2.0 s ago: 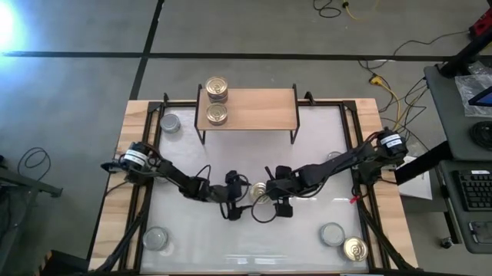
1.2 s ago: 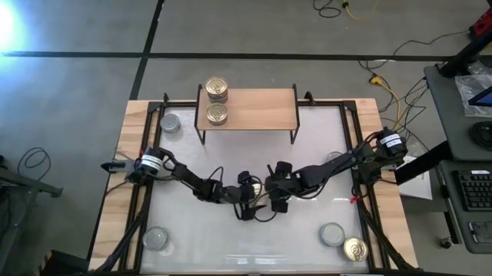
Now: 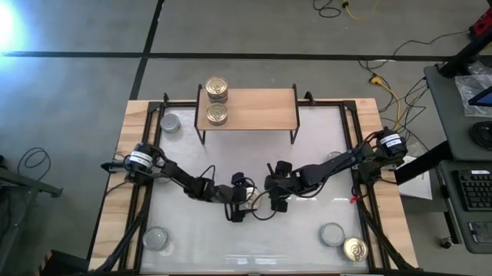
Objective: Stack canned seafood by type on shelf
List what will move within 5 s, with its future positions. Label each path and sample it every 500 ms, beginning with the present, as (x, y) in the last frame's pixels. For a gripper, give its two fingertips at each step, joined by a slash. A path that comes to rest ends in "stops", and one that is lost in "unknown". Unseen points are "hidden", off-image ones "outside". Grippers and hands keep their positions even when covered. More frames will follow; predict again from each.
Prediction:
gold-lidded seafood can: (250, 199) (246, 196) (238, 183) (215, 133) (210, 111) (213, 109) stops
robot's left gripper: (257, 190)/(257, 210) (256, 192)/(255, 213) (245, 173)/(245, 195) (214, 110)/(222, 129) (214, 103)/(220, 121) (220, 103)/(223, 121) (221, 101)/(223, 119) (223, 101)/(224, 120) (219, 101)/(221, 119) (215, 99)/(217, 117) (219, 103)/(220, 121)
robot's right gripper: (269, 196)/(271, 178) (269, 197)/(271, 179) (266, 196)/(269, 177) (241, 170)/(244, 149) (226, 131)/(235, 112) (220, 114)/(226, 107) (215, 107)/(215, 106) (213, 106)/(213, 106) stops

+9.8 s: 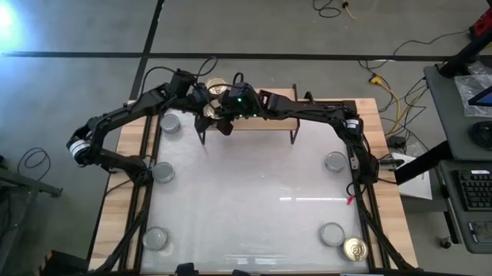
robot's left gripper: (219, 102)/(221, 120) (219, 102)/(221, 120) (216, 103)/(219, 120) (218, 104)/(221, 122) (215, 105)/(220, 123) (208, 108)/(213, 124) (204, 102)/(210, 120) (203, 104)/(209, 121) (206, 115)/(211, 133) (212, 135)/(216, 154) (213, 144)/(217, 163)
robot's right gripper: (217, 113)/(217, 113) (217, 113)/(218, 113) (217, 113)/(217, 113) (218, 113)/(218, 113) (218, 113)/(218, 113) (220, 113)/(220, 113) (217, 110)/(217, 110) (231, 101)/(231, 101) (237, 114)/(237, 114) (230, 116)/(230, 116) (227, 115)/(227, 115)

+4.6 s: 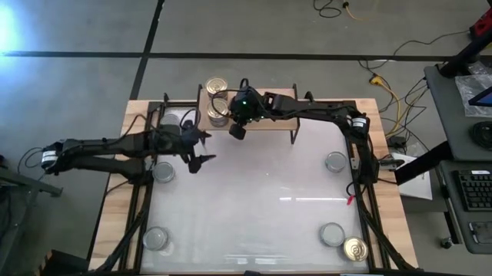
gold-lidded seafood can: (354, 249) (354, 249) (354, 249) hidden hidden hidden hidden hidden hidden (274, 210) (266, 205)
robot's left gripper: (211, 136)/(216, 155) (213, 147)/(218, 165) (213, 148)/(218, 166) (229, 179)/(228, 200) (228, 208)/(222, 230) (228, 211)/(221, 233) (228, 210)/(222, 231) (228, 211)/(222, 233) (229, 213)/(224, 233) (244, 219)/(239, 239) (247, 211)/(244, 230)
robot's right gripper: (230, 117)/(230, 116) (228, 116)/(228, 115) (243, 144)/(243, 144) (277, 217)/(277, 217) (333, 262)/(333, 262) (356, 258)/(356, 258) (333, 262)/(334, 262) (286, 224)/(286, 224) (279, 214)/(279, 213) (295, 223)/(295, 223) (277, 199)/(277, 199)

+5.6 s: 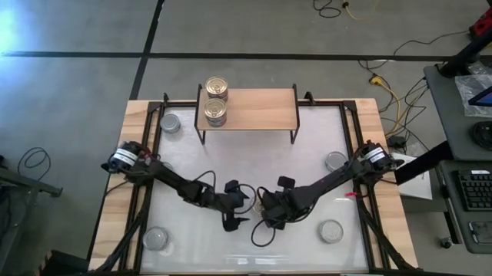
gold-lidded seafood can: (261, 204) (257, 206) (254, 205) (253, 205) (254, 203) (246, 197) (232, 170) (218, 122) (214, 106) stops
robot's left gripper: (249, 199)/(250, 219) (256, 199)/(257, 219) (257, 199)/(258, 219) (257, 197)/(257, 217) (256, 195)/(255, 215) (253, 192)/(252, 212) (234, 161)/(235, 182) (219, 111)/(224, 131) (213, 98)/(219, 115) stops
robot's right gripper: (273, 200)/(273, 200) (269, 207)/(269, 206) (267, 205)/(267, 205) (266, 205)/(266, 205) (265, 202)/(265, 202) (265, 199)/(265, 199) (247, 187)/(247, 187) (240, 162)/(240, 161) (222, 128)/(223, 127) (211, 99)/(211, 99) (209, 100)/(209, 99)

